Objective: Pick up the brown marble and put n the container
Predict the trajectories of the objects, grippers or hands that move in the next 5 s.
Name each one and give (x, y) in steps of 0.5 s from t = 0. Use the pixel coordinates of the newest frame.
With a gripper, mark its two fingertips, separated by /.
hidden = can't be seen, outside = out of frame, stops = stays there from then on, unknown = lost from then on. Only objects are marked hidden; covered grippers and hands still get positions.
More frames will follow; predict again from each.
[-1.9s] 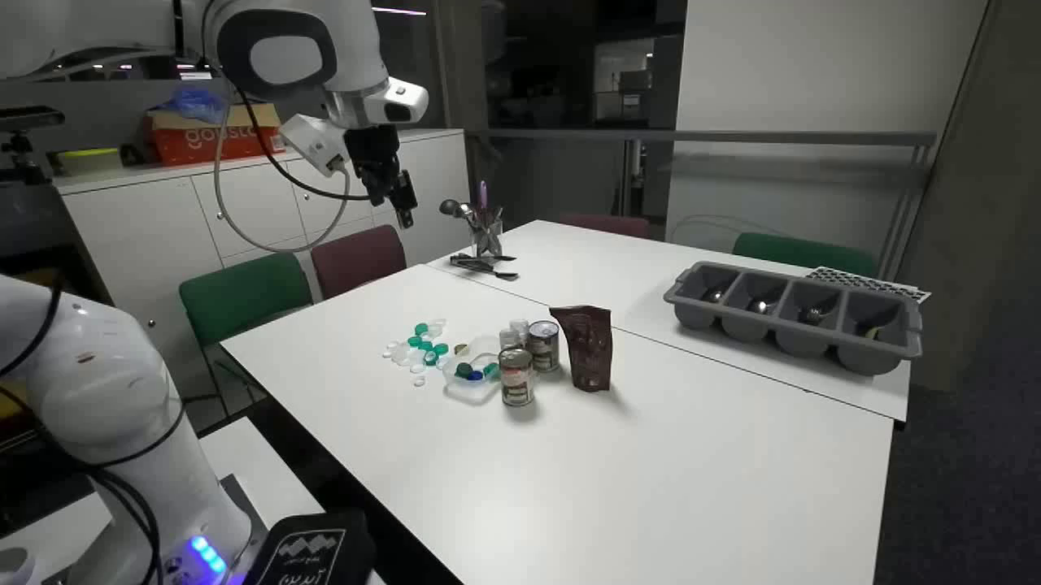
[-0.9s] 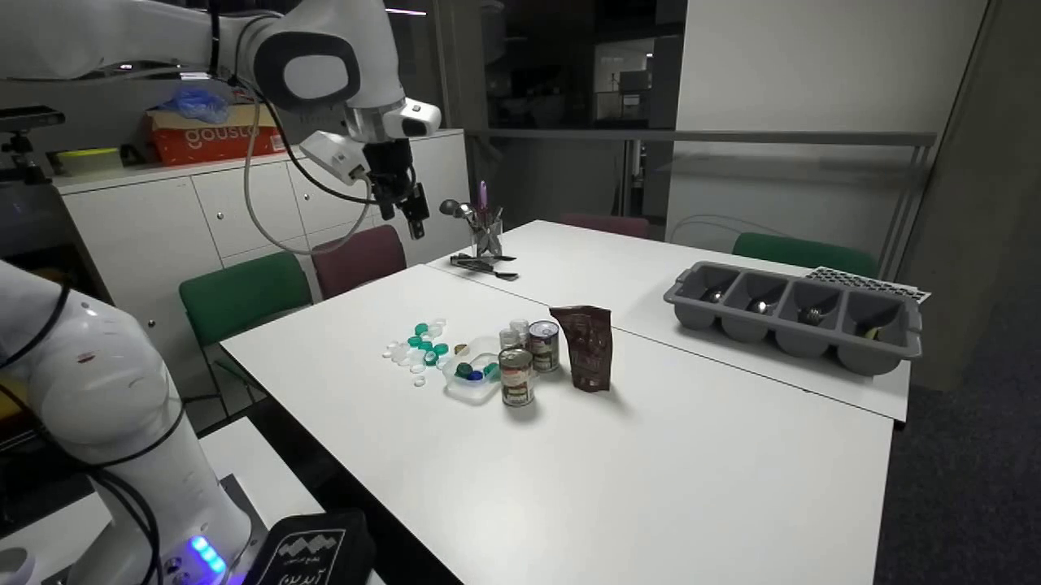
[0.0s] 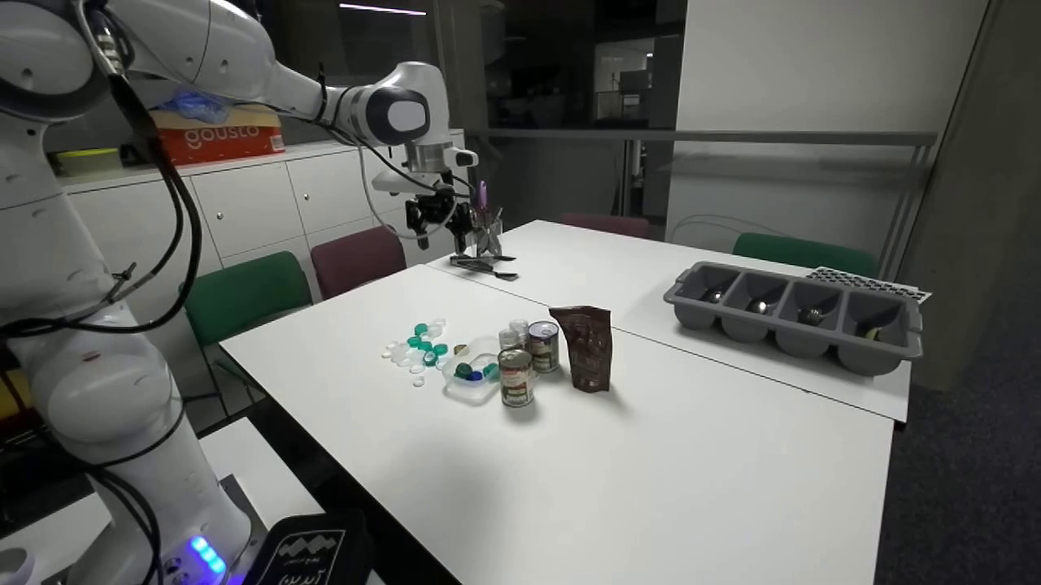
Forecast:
gripper: (461, 253)/(428, 249) (462, 253)/(429, 249) (466, 270)/(432, 265) (467, 286)/(432, 282) (473, 291)/(438, 289) (477, 291)/(443, 291) (488, 306)/(454, 309) (506, 312)/(478, 322) (497, 314)/(470, 323) (478, 317)/(450, 320) (475, 326)/(447, 325)

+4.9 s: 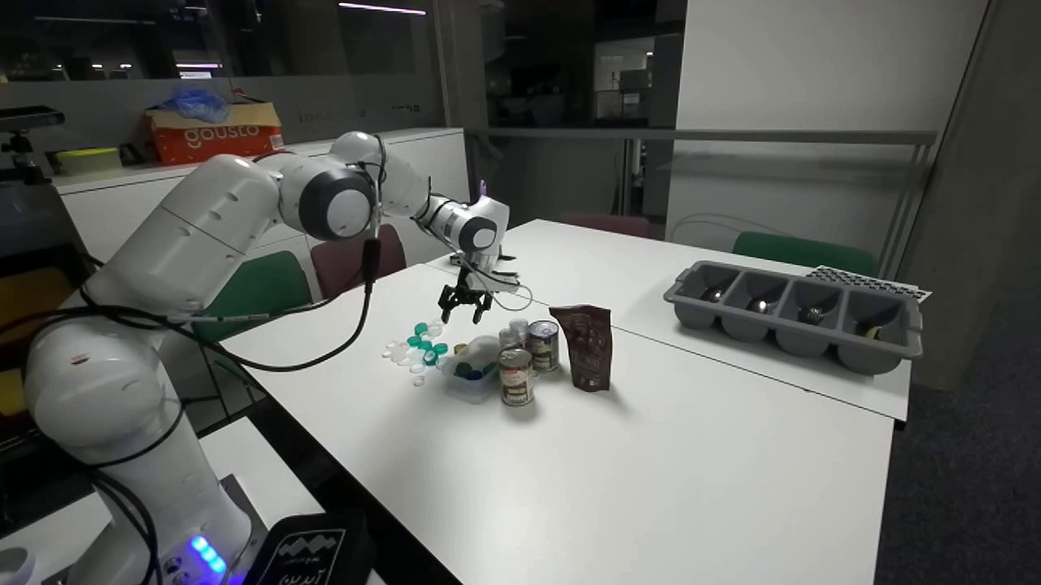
gripper: (475, 324)/(447, 324) (477, 331)/(449, 330) (479, 336)/(449, 333) (480, 336)/(449, 332) (483, 333)/(452, 331) (488, 335)/(456, 337) (494, 334)/(463, 339) (494, 338)/(465, 345) stops

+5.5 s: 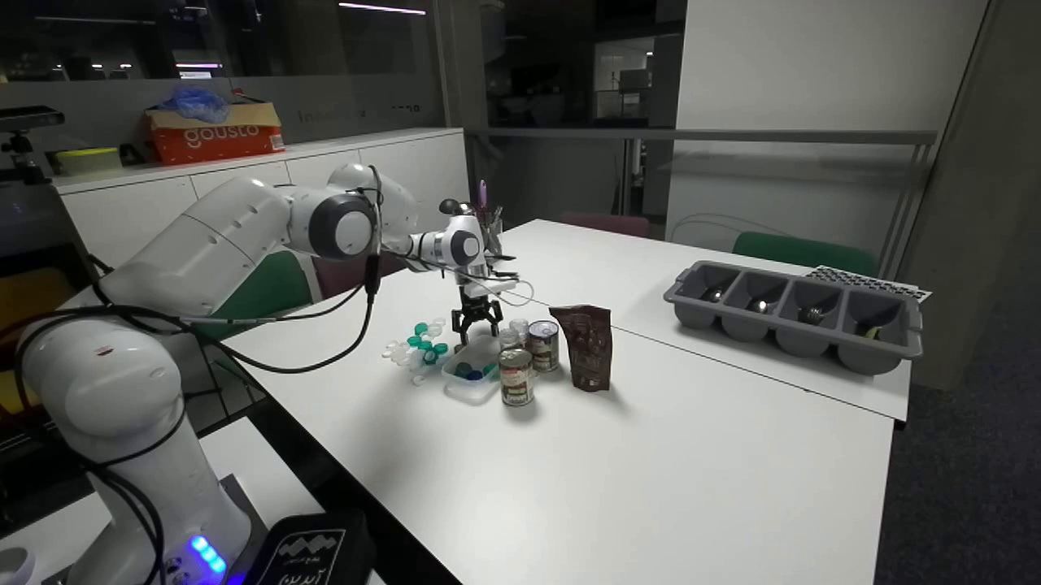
gripper: (495, 337)/(468, 346) (488, 335)/(461, 343) (488, 336)/(460, 344) (491, 337)/(463, 344) (492, 337)/(464, 345) (492, 337)/(464, 345) (486, 343)/(472, 347) (479, 347)/(477, 347) (455, 327)/(455, 327) (444, 311)/(436, 311) (455, 318)/(429, 315)

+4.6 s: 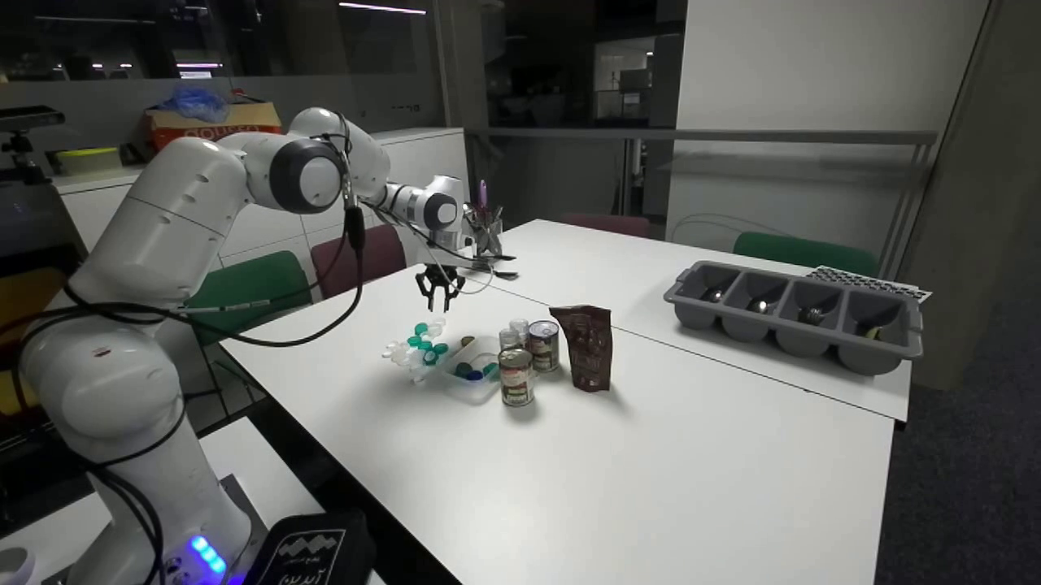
gripper: (446, 312)/(433, 312) (459, 320)/(429, 316) (471, 326)/(440, 320) (481, 330)/(450, 323) (487, 332)/(455, 331) (497, 327)/(465, 331) (507, 322)/(478, 329) (505, 326)/(477, 332) (500, 330)/(472, 335) stops

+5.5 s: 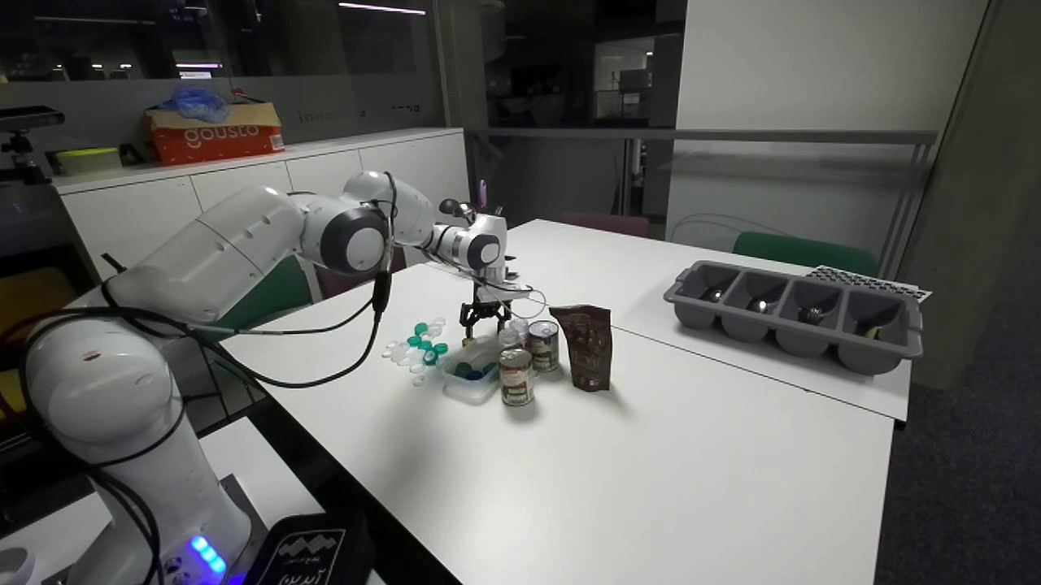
gripper: (499, 335)/(472, 339) (499, 335)/(472, 339) (501, 335)/(472, 339) (502, 334)/(472, 338) (503, 333)/(473, 337) (503, 333)/(473, 337) (503, 334)/(473, 338) (501, 336)/(471, 340) (493, 335)/(463, 338) (485, 336)/(468, 339) (475, 339)/(474, 339)

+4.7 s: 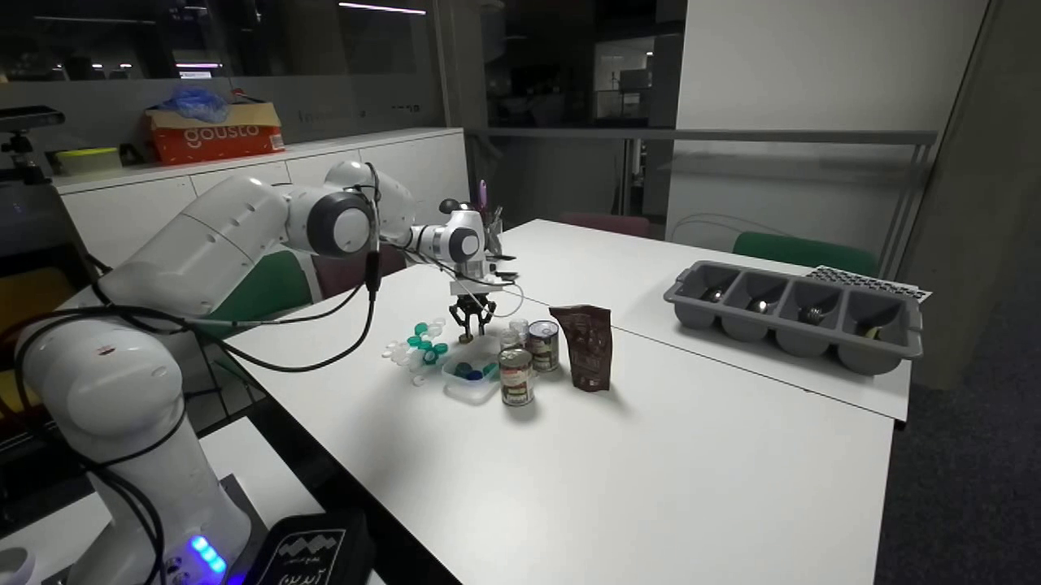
brown marble: (465, 338) (465, 338) (454, 330) (440, 315) (435, 326) (440, 337) (448, 337) (463, 349) (477, 360) stops
gripper: (481, 337)/(470, 339) (474, 340)/(473, 340) (463, 332)/(462, 332) (449, 316)/(448, 316) (444, 328)/(443, 328) (450, 342)/(449, 342) (458, 341)/(457, 341) (462, 344)/(462, 343) (462, 343)/(462, 333) (444, 346)/(440, 326) (399, 333)/(386, 320)

